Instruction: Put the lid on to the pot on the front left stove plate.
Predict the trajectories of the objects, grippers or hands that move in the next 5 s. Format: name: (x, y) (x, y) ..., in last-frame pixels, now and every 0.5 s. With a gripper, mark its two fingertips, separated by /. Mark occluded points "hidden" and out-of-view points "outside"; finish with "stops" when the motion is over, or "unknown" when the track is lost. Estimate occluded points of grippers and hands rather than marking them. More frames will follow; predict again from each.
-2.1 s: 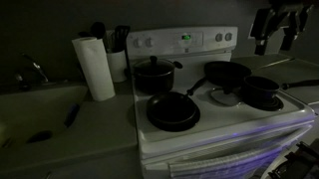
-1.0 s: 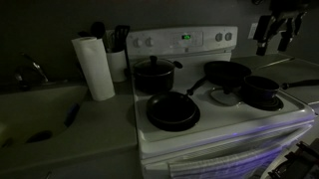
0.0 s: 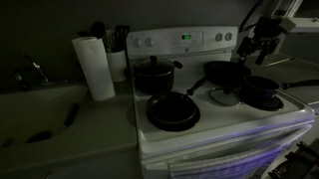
gripper: (257, 63)/(241, 65) (249, 65)/(235, 68) (242, 74)/(230, 78) (240, 84)/(228, 87) (238, 91)/(226, 94) (238, 94)/(227, 97) (235, 90)/(225, 94) (230, 88)/(220, 92) (228, 85)/(218, 89) (231, 89)/(220, 93) (229, 92)/(222, 94)

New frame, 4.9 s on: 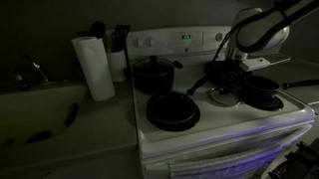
small glass lid with black knob: (225, 96) (225, 95) (225, 86) (224, 76) (238, 71) (256, 71) (272, 72) (276, 74) (270, 76) (264, 78) (262, 80)
gripper: (229, 91)/(221, 94) (228, 92)/(223, 93) (230, 85)/(225, 87) (226, 70)/(221, 71) (239, 64)/(233, 66) (259, 66)/(251, 67) (280, 66)/(271, 68) (278, 68)/(268, 69) (273, 71)/(264, 71) (268, 73)/(259, 73) (268, 76)/(259, 75)

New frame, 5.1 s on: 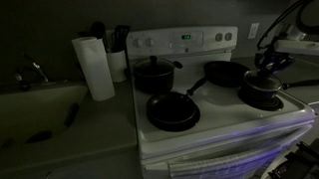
gripper: (268, 76)/(259, 75) (267, 73)/(259, 72) (270, 71)/(261, 70) (271, 72)/(263, 71) (266, 76)/(258, 75) (267, 78)/(259, 76) (270, 81)/(262, 79) (271, 82)/(262, 80) (269, 82)/(256, 80) (276, 82)/(255, 81) (280, 72)/(258, 73)

